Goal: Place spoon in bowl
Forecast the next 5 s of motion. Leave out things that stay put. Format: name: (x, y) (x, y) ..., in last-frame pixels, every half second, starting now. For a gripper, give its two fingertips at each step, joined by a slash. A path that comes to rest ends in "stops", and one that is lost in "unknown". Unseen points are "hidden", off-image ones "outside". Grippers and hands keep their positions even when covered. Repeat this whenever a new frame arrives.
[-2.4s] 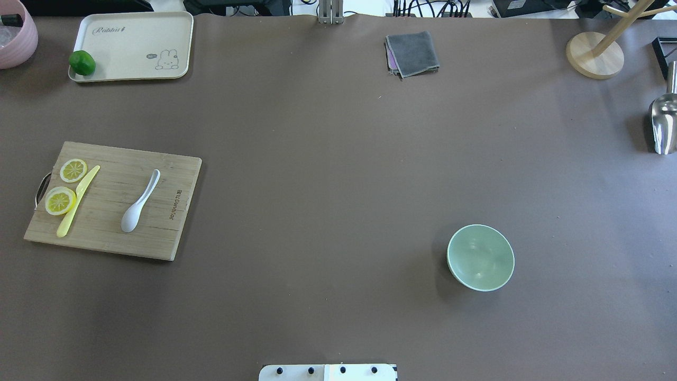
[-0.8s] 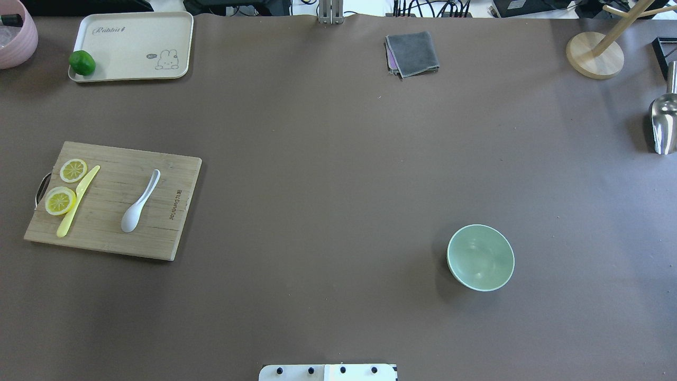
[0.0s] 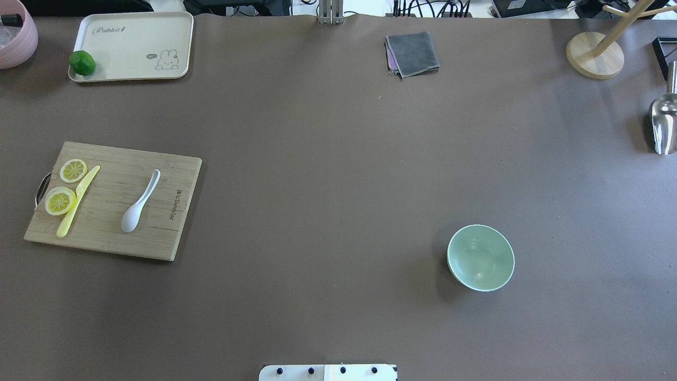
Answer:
light green bowl: (480, 257) (480, 257) (480, 257) (480, 257) (480, 257) (469, 252) (412, 222) (358, 202) (313, 193) stops
robot's left gripper: outside outside outside outside outside outside outside outside outside outside outside/(15, 119)
robot's right gripper: outside (562, 164)/(597, 155) (505, 215)/(539, 200) (485, 244)/(518, 229) (481, 249)/(511, 234) (488, 244)/(493, 242) (445, 226)/(446, 226) (369, 192)/(371, 192) (328, 193)/(330, 193) (331, 192)/(333, 192) (335, 190)/(340, 191)

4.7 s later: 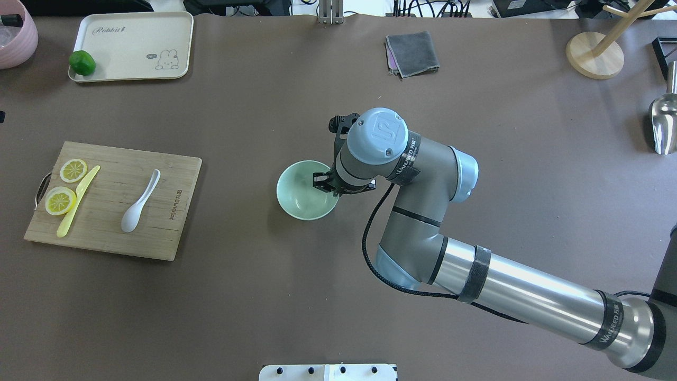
white soup spoon: (140, 203) (140, 203) (140, 203) (140, 203) (140, 203) (140, 203) (141, 203) (147, 196) (193, 158) (267, 138) (307, 156)
robot's left gripper: outside/(2, 117) outside/(34, 124) (55, 141)/(89, 152) (103, 174)/(136, 186) (123, 200)/(155, 213) (128, 206)/(156, 218) (127, 208)/(147, 217) (138, 205)/(150, 209) (176, 167)/(188, 171) (262, 146)/(276, 146) (304, 166)/(317, 166)
robot's right gripper: (336, 192)/(337, 192) (333, 182)/(347, 183) (366, 144)/(403, 146) (433, 130)/(471, 126) (452, 129)/(489, 125) (455, 131)/(493, 127) (455, 132)/(492, 129) (454, 134)/(492, 131) (456, 136)/(495, 133) (497, 119)/(536, 113) (547, 112)/(587, 107)

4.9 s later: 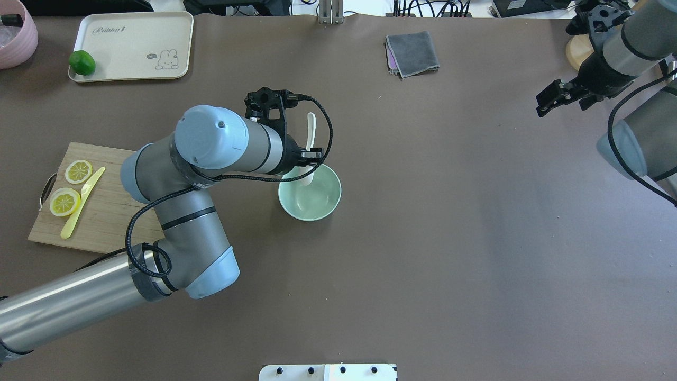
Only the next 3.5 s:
white soup spoon: (308, 152) (303, 164) (310, 178) (314, 185) stops
robot's left gripper: (300, 160)/(313, 160) (292, 174)/(307, 174) (256, 165)/(296, 166) (176, 96)/(218, 106) outside/(19, 58) outside outside outside
robot's right gripper: (538, 113)/(578, 107) (554, 112)/(594, 107) (562, 111)/(602, 107) (592, 110)/(633, 107) (643, 129)/outside outside outside outside

